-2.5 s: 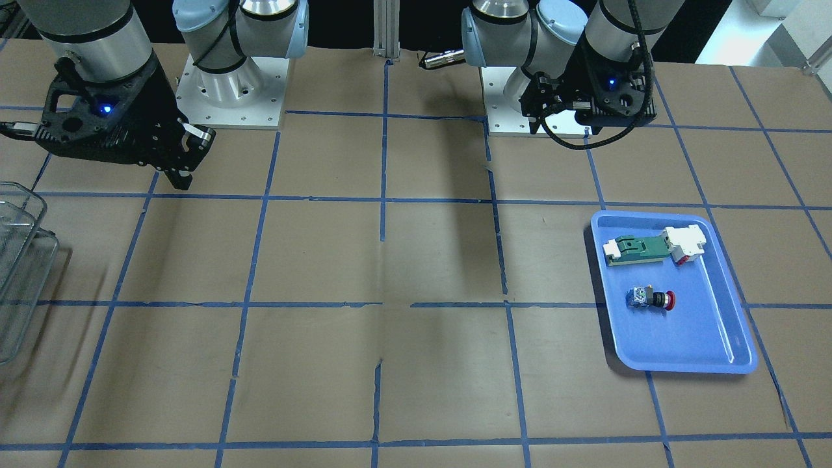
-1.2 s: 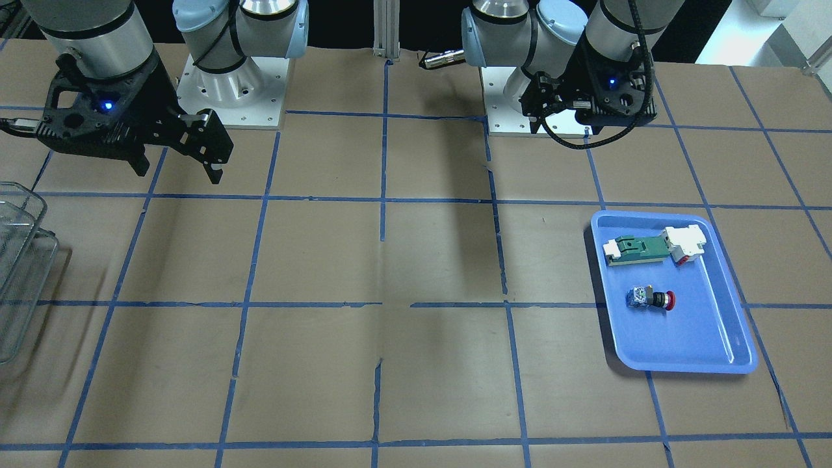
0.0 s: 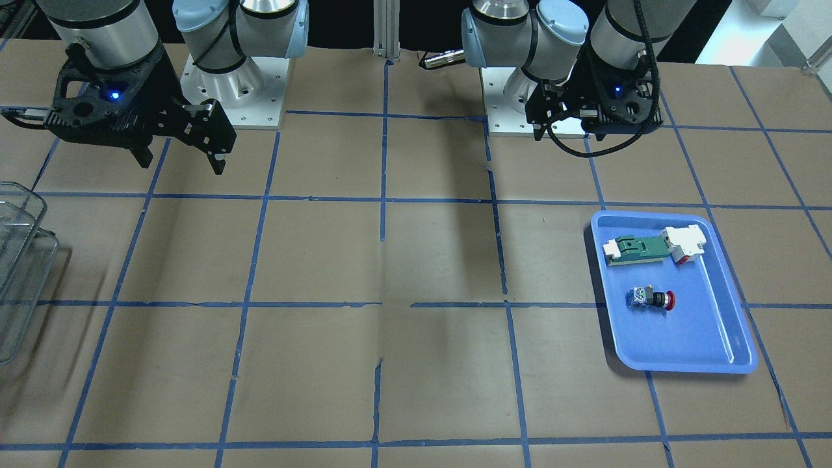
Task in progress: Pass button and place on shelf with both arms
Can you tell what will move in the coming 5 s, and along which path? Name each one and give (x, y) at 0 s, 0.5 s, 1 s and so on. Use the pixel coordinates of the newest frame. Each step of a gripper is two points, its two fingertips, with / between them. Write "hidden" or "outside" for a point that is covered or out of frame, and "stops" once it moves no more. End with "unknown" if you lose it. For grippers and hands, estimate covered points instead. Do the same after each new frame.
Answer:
robot's left gripper: (595, 138)/(539, 138) (658, 174)/(610, 189) (709, 192)/(688, 224) (719, 228)/(719, 265) (697, 254)/(706, 295) (681, 266)/(691, 308) (669, 273)/(679, 314) (662, 277)/(671, 318) (655, 280)/(663, 316) (653, 289)/(656, 307) (660, 286)/(664, 305)
robot's right gripper: (216, 167)/(149, 161) (219, 166)/(152, 160) (223, 163)/(156, 160) (230, 158)/(161, 167) (241, 151)/(173, 172) (260, 146)/(199, 180) (269, 156)/(218, 200) (323, 147)/(293, 196) (330, 143)/(313, 194) stops

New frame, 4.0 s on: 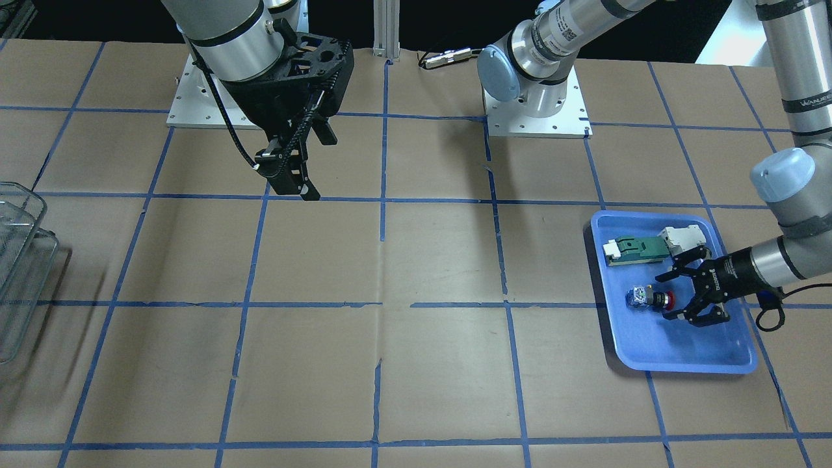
red-capped push button: (651, 298) (657, 295) (662, 292) (642, 284) (600, 271) (529, 238) (439, 191) (398, 174) (378, 170) (362, 167) (362, 170)
robot's left gripper: (656, 280)/(663, 317) (652, 289)/(656, 307) (659, 287)/(663, 305) (665, 285)/(672, 305) (618, 273)/(624, 294) (527, 232)/(533, 255) (440, 180)/(444, 205) (395, 154)/(398, 178) (376, 155)/(379, 179) (375, 156)/(378, 180) (373, 162)/(377, 186)
robot's right gripper: (330, 143)/(313, 194) (325, 143)/(316, 193) (326, 143)/(316, 193) (325, 143)/(315, 194) (324, 143)/(314, 193) (324, 142)/(314, 193) (329, 143)/(320, 193) (333, 144)/(320, 195) (334, 141)/(319, 192) (337, 142)/(321, 192) (345, 142)/(330, 193)

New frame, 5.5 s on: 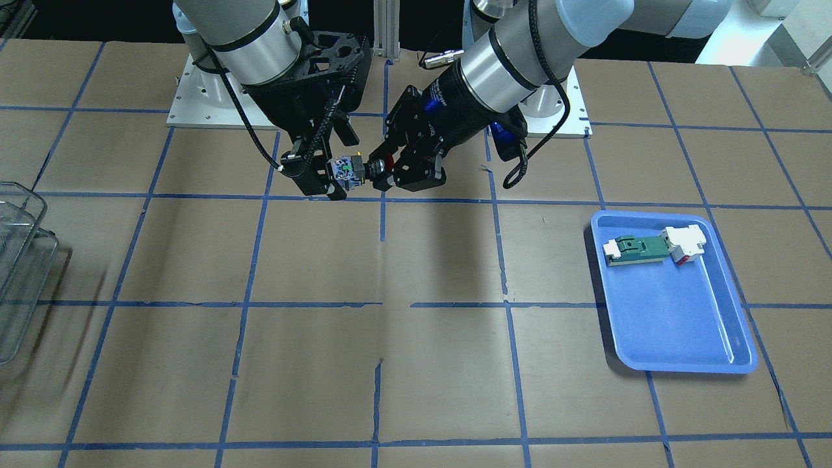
red-capped push button: (360, 170) (362, 168) (363, 165) (357, 167) (350, 168) (297, 182) (155, 218) (35, 250) hidden hidden hidden
robot's left gripper: (373, 162)/(376, 186) (373, 160)/(376, 184) (373, 158)/(377, 182) (372, 154)/(378, 183) (380, 138)/(393, 193) (473, 182)/(481, 230) (578, 182)/(554, 217) (622, 143)/(570, 158) (624, 116)/(566, 121) (614, 122)/(557, 124) (599, 126)/(543, 126)
robot's right gripper: (353, 143)/(339, 194) (356, 154)/(347, 191) (356, 161)/(351, 185) (356, 162)/(352, 185) (355, 162)/(351, 185) (303, 171)/(298, 194) (162, 200)/(147, 224) (4, 241)/outside outside outside outside

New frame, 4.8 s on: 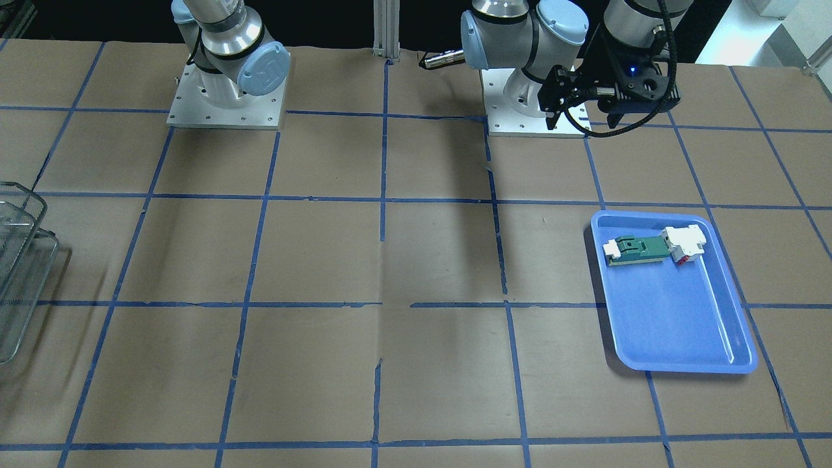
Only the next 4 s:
robot's right gripper: outside (18, 180)/outside (179, 149)/(128, 198) (229, 137)/(163, 173) (217, 124)/(147, 145) (191, 132)/(120, 141) (179, 141)/(106, 139) (193, 155)/(119, 154) (203, 158)/(128, 157)

